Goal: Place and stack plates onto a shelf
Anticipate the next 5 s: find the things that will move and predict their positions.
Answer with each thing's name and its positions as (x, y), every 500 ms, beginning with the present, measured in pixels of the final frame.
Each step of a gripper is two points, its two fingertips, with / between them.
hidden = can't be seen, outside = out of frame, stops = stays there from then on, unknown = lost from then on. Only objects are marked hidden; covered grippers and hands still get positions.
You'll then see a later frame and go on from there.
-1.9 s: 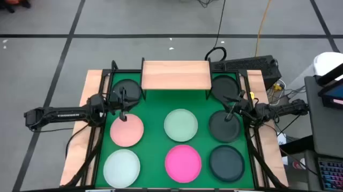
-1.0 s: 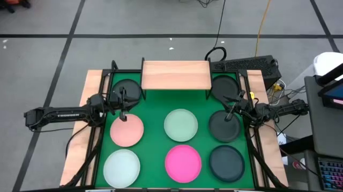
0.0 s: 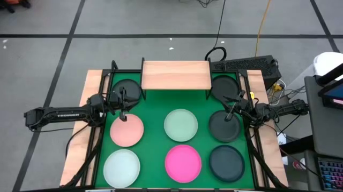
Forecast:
mint green plate: (181, 125) (181, 125) (181, 125) (181, 125) (181, 125) (181, 125) (181, 125) (181, 125) (181, 124) (183, 119) (183, 102)
robot's right gripper: (219, 100)/(221, 97) (219, 100)/(221, 97) (219, 100)/(221, 97) (219, 100)/(221, 97) (225, 95)/(227, 92) (214, 104)/(216, 100) (199, 118)/(200, 114) (196, 132)/(195, 127) (194, 133)/(192, 128) (192, 130)/(192, 130) (184, 122)/(184, 122)

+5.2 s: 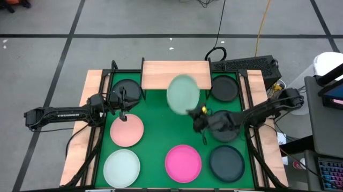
mint green plate: (183, 94) (191, 69) (192, 67) (192, 71) stops
robot's right gripper: (186, 107)/(186, 107) (191, 80)/(191, 80) (190, 84)/(190, 83) (192, 85)/(192, 84) (193, 85)/(193, 82) (199, 88)/(200, 83) (203, 104)/(203, 98) (206, 101)/(206, 95) (205, 102)/(205, 97) stops

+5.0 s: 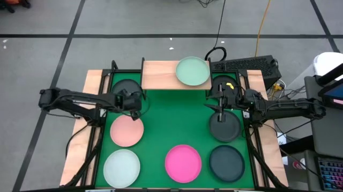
dark gray plate: (126, 92) (126, 92) (126, 92) (125, 92) (123, 92) (140, 85) (162, 76) (184, 66) (189, 66) (191, 68) (192, 70)
robot's left gripper: (135, 102)/(136, 104) (134, 102)/(135, 104) (133, 102)/(134, 104) (130, 102)/(131, 104) (129, 102)/(129, 103) (131, 87)/(131, 87) (163, 74)/(163, 74) (186, 75)/(187, 77) (186, 73)/(186, 76) (190, 72)/(191, 78) (182, 67)/(185, 74)
robot's right gripper: (204, 103)/(204, 98) (204, 105)/(204, 100) (203, 108)/(203, 102) (204, 107)/(203, 102) (204, 107)/(203, 102) (204, 107)/(203, 102) (207, 105)/(207, 99) (214, 104)/(214, 98) (215, 104)/(215, 98) (215, 104)/(215, 98) (211, 107)/(211, 102)

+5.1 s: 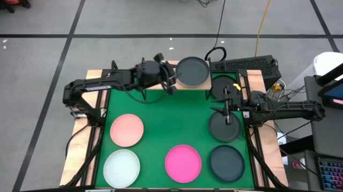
dark gray plate: (225, 126) (225, 126) (225, 126) (225, 126) (225, 126) (225, 126) (225, 126) (225, 125) (220, 121) (208, 110) (198, 83)
robot's left gripper: (179, 66)/(182, 73) (167, 85)/(170, 91) (165, 95)/(167, 102) stops
robot's right gripper: (211, 106)/(210, 101) (208, 109)/(208, 104) (202, 111)/(202, 107) (204, 108)/(205, 104) (211, 107)/(212, 103) (213, 118)/(214, 115) (214, 132)/(214, 128) (212, 137)/(212, 133) (213, 132)/(213, 132) (206, 131)/(206, 131) (194, 96)/(194, 96)

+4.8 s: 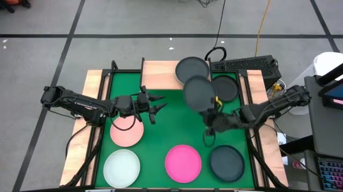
dark gray plate: (200, 94) (195, 66) (192, 70) stops
robot's left gripper: (165, 97)/(167, 103) (165, 97)/(167, 103) (165, 97)/(167, 103) (165, 100)/(167, 106) (164, 104)/(166, 110) (157, 117)/(158, 123) (156, 138)/(156, 145) (151, 159)/(151, 167) (136, 170)/(138, 177) (133, 175)/(136, 181) (132, 174)/(135, 180)
robot's right gripper: (198, 111)/(198, 111) (191, 83)/(191, 83) (190, 83)/(191, 81) (192, 92)/(193, 90) (197, 107)/(197, 105) (201, 108)/(201, 105) (200, 108)/(200, 106) (200, 121)/(200, 119) (203, 128)/(202, 125) stops

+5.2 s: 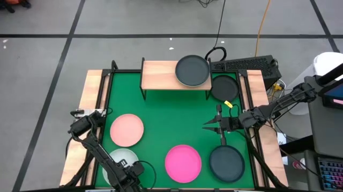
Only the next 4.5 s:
white plate: (121, 167) (120, 166) (141, 161) (173, 101) (187, 66) (191, 65) (193, 70) stops
robot's left gripper: (131, 175)/(134, 180) (129, 180)/(129, 180) (145, 177)/(145, 177) (173, 119)/(173, 119) (185, 82)/(185, 83) (186, 80)/(186, 81) (187, 77)/(187, 81) (177, 69)/(178, 74) (163, 84)/(164, 89) (160, 94)/(161, 98)
robot's right gripper: (203, 127)/(202, 124) (203, 127)/(202, 124) (203, 127)/(202, 124) (203, 121)/(203, 119) (211, 126)/(211, 123) (210, 115)/(211, 112) (210, 114)/(211, 112) (210, 110)/(211, 108) stops

